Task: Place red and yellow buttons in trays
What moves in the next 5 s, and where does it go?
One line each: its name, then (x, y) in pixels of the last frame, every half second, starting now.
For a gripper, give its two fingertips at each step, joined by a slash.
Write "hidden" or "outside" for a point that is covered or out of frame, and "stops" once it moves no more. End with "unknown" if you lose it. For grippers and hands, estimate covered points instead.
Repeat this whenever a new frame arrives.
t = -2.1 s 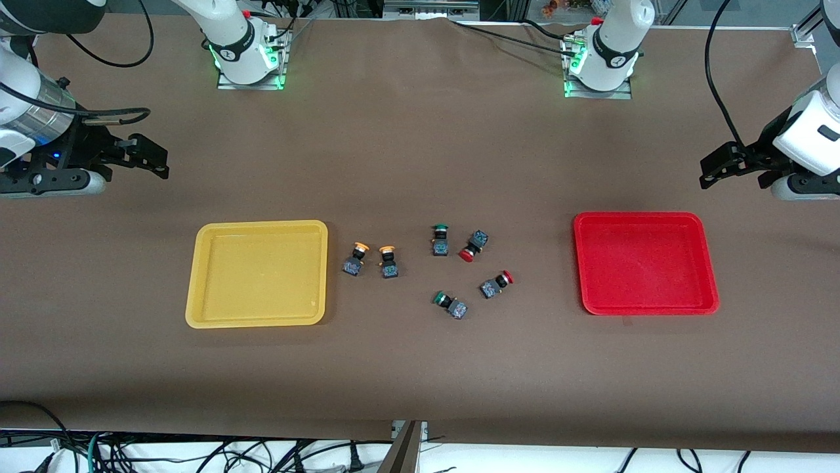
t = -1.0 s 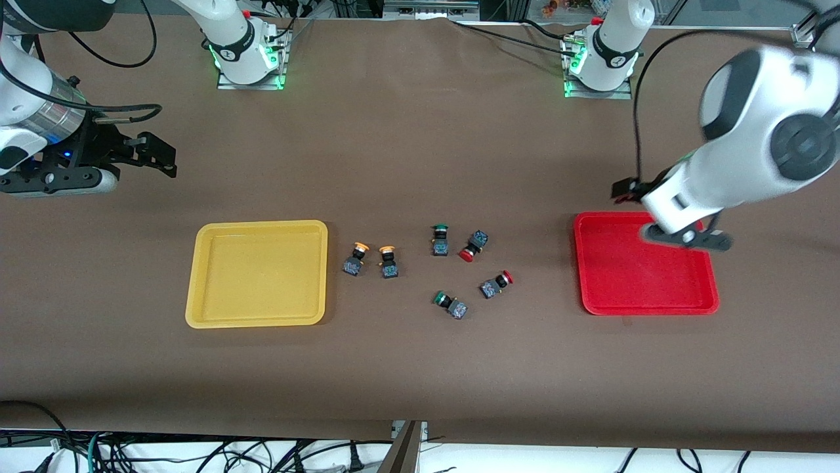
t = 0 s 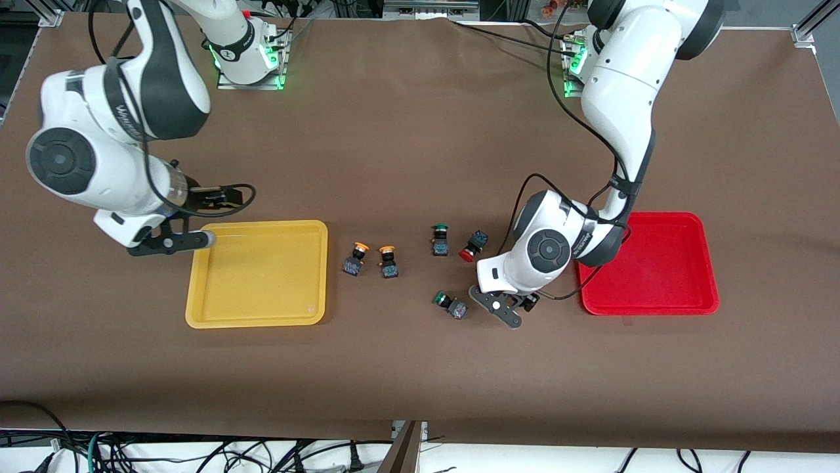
yellow push button: (356, 259) (356, 259) (356, 259) (349, 259) (325, 262) (300, 264) hidden hidden hidden (248, 276) (248, 276)
robot's left gripper: (485, 279)/(514, 301) (478, 274)/(504, 296) (499, 281)/(513, 293) (616, 257)/(631, 268) (607, 253)/(628, 270) (547, 234)/(581, 253) (474, 235)/(505, 251) (465, 238)/(494, 256) (459, 236)/(485, 252) (480, 240)/(494, 247) (584, 245)/(599, 254)
robot's right gripper: (190, 212)/(234, 206) (291, 244)/(328, 249) (328, 260)/(360, 271) (337, 259)/(366, 270) (346, 262)/(360, 267) (320, 263)/(335, 268) (242, 277)/(260, 278) (238, 273)/(267, 274) (281, 271)/(313, 273) (324, 271)/(354, 274) (371, 263)/(401, 263)

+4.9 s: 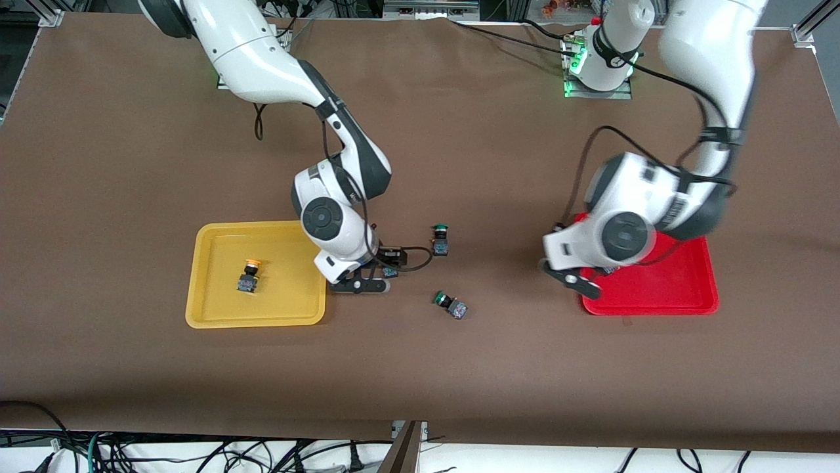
yellow push button: (388, 261) (388, 261) (388, 262) (385, 266) (330, 271) (286, 269) (287, 266) stops
robot's left gripper: (569, 242)/(584, 251) (645, 252)/(659, 263) (649, 259)/(670, 279) (633, 255)/(665, 283) (626, 229)/(673, 244) (694, 215)/(749, 208) (697, 178)/(751, 173) stops
robot's right gripper: (367, 264)/(398, 264) (378, 264)/(407, 263) (379, 266)/(401, 265) (380, 270)/(395, 269) (320, 280)/(337, 279) (279, 268)/(295, 266) (261, 271)/(293, 269) (212, 244)/(253, 244) (139, 185)/(184, 186) (116, 171)/(164, 172) (118, 171)/(166, 172)

